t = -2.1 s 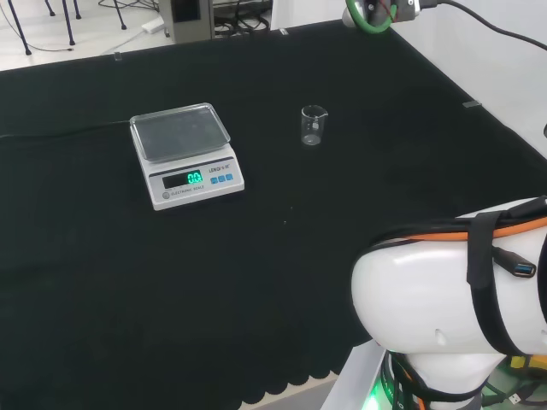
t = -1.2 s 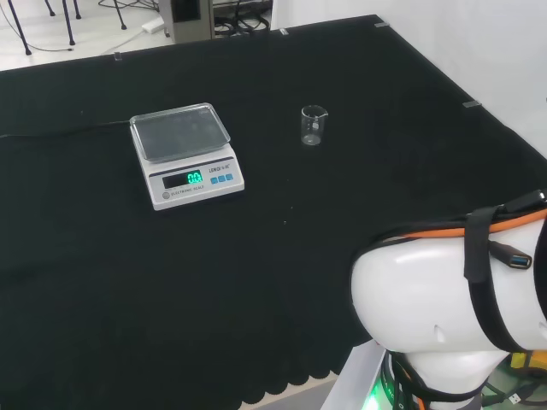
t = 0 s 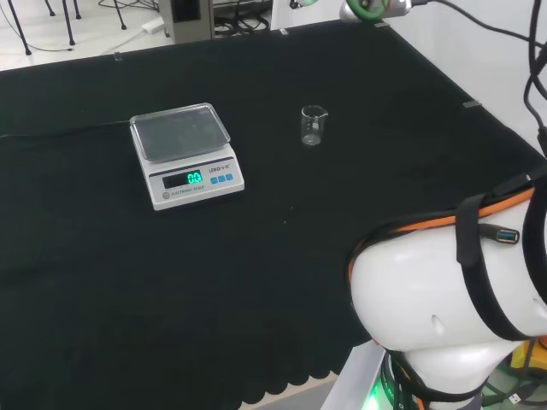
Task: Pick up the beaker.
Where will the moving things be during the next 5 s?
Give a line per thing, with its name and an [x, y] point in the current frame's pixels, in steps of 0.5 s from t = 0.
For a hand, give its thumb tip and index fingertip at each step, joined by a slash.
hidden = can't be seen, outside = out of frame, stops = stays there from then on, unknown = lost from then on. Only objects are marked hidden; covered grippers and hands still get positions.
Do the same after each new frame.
robot hand: outside [290, 17]/[287, 30] [281, 39]/[290, 44] [283, 51]/[291, 56] [282, 55]/[290, 59] [278, 62]/[288, 61] [271, 62]/[287, 52] [281, 61]/[293, 50] [297, 122]/[317, 97] [303, 142]/[318, 115] [297, 114]/[311, 87]

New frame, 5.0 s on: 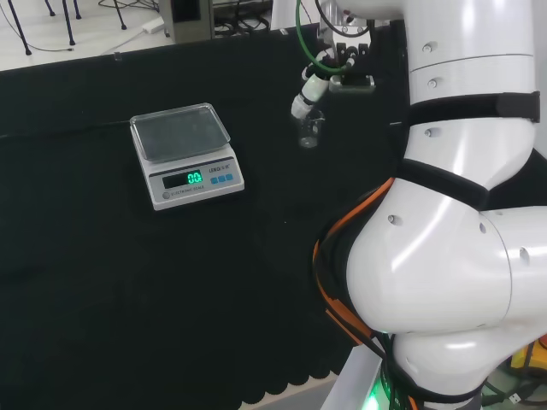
small glass beaker: [310, 129] [310, 129] [310, 129] [310, 129] [314, 135] [318, 120] [312, 82] [305, 71] [304, 72] [303, 71] [301, 68]
robot hand: [297, 114]/[311, 87] [296, 114]/[308, 90] [294, 120]/[306, 100] [302, 127]/[307, 111] [316, 140]/[315, 120] [323, 129]/[319, 107] [319, 93]/[313, 72] [314, 83]/[306, 62] [312, 84]/[305, 63] [312, 83]/[304, 63] [309, 80]/[301, 59]

